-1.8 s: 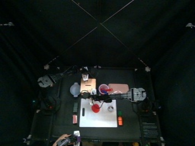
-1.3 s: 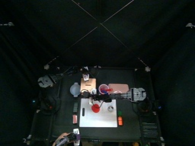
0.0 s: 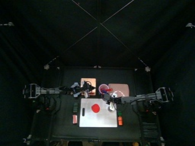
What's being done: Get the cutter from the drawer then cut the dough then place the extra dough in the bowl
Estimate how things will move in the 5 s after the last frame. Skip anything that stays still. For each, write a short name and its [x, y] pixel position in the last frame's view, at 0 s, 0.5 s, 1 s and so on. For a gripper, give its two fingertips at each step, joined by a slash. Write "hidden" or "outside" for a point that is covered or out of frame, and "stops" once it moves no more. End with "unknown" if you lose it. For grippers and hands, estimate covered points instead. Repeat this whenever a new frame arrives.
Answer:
round metal cutter: [111, 109] [111, 109] [111, 109] hidden hidden hidden [96, 108] stops
left gripper: [96, 88]/[96, 88] [93, 97]/[93, 96] [88, 93]/[88, 92] [86, 94]/[86, 93] [83, 95]/[83, 94] [81, 95]/[80, 94] stops
right gripper: [106, 104]/[107, 102] [109, 108]/[110, 103] [111, 109]/[111, 108] [106, 108]/[107, 107] [102, 108]/[102, 107] [97, 107]/[97, 106] [96, 108]/[96, 107] stops

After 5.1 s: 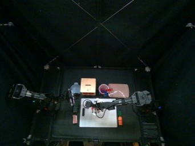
left gripper: [81, 96]/[81, 94] [83, 98]/[82, 95] [90, 105]/[89, 97] [92, 109]/[94, 102] [92, 110]/[93, 103] [92, 110]/[93, 104] [92, 110]/[93, 104] [93, 109]/[94, 105] [93, 109]/[94, 106] stops
right gripper: [96, 109]/[96, 106] [95, 109]/[96, 104] [95, 110]/[95, 103] [95, 107]/[95, 101] [96, 108]/[97, 102] [97, 109]/[98, 104] [97, 110]/[98, 105] [97, 110]/[98, 106] stops

